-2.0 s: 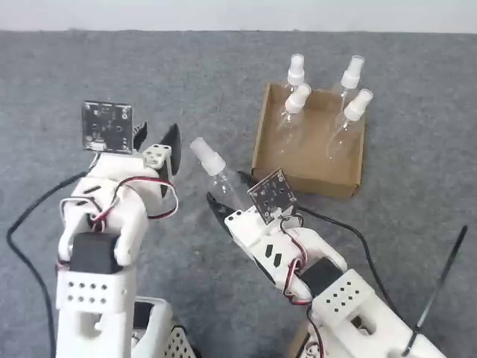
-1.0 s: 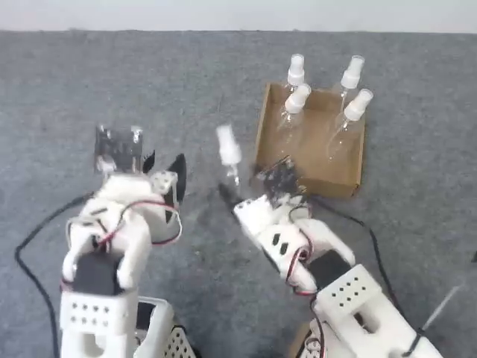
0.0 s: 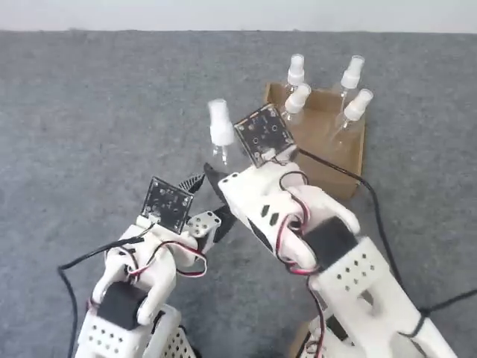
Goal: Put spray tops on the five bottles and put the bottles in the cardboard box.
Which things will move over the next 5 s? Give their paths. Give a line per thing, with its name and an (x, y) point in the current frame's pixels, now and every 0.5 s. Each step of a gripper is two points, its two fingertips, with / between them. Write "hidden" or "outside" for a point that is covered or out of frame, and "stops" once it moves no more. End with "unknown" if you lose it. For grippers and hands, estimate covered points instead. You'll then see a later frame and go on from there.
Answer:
clear spray bottle with white top: (225, 156) (279, 134) (313, 125) (309, 131) (306, 136) (306, 139) (308, 140) (314, 142) stops
left gripper: (204, 174)/(244, 193) (203, 175)/(244, 192) (177, 163)/(182, 164) stops
right gripper: (205, 163)/(244, 145) (259, 136)/(300, 125) (294, 122)/(331, 120) (291, 130)/(326, 128) (288, 136)/(323, 134) (288, 140)/(322, 138) (289, 141)/(323, 138) (294, 142)/(329, 141) (296, 142)/(331, 142) (300, 133)/(336, 134) (306, 130)/(339, 131)

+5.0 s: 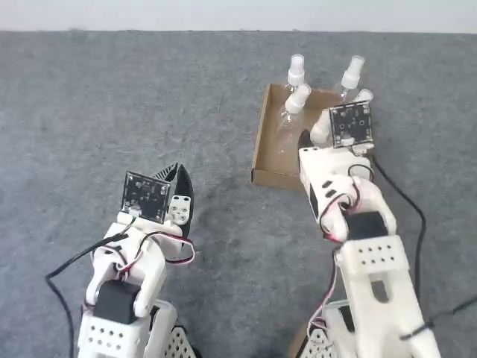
left gripper: (177, 163)/(182, 164) (177, 163)/(181, 164) (172, 181)/(176, 182) (167, 199)/(171, 200) (164, 210)/(168, 210) stops
right gripper: (306, 130)/(339, 131) (310, 194)/(335, 193) (310, 213)/(328, 212) (311, 232)/(321, 230) (311, 244)/(317, 241) stops

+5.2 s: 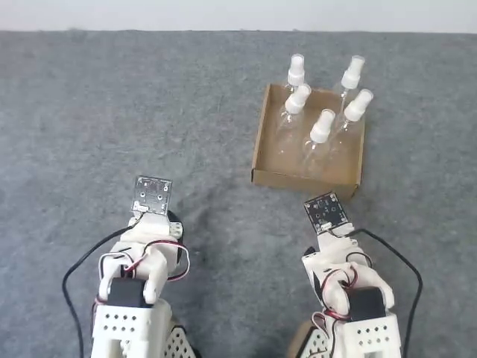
right gripper: (311, 247)/(317, 244) (311, 247)/(317, 244) (311, 247)/(317, 244) (318, 247)/(324, 245) (335, 248)/(341, 246) (342, 248)/(348, 247) stops

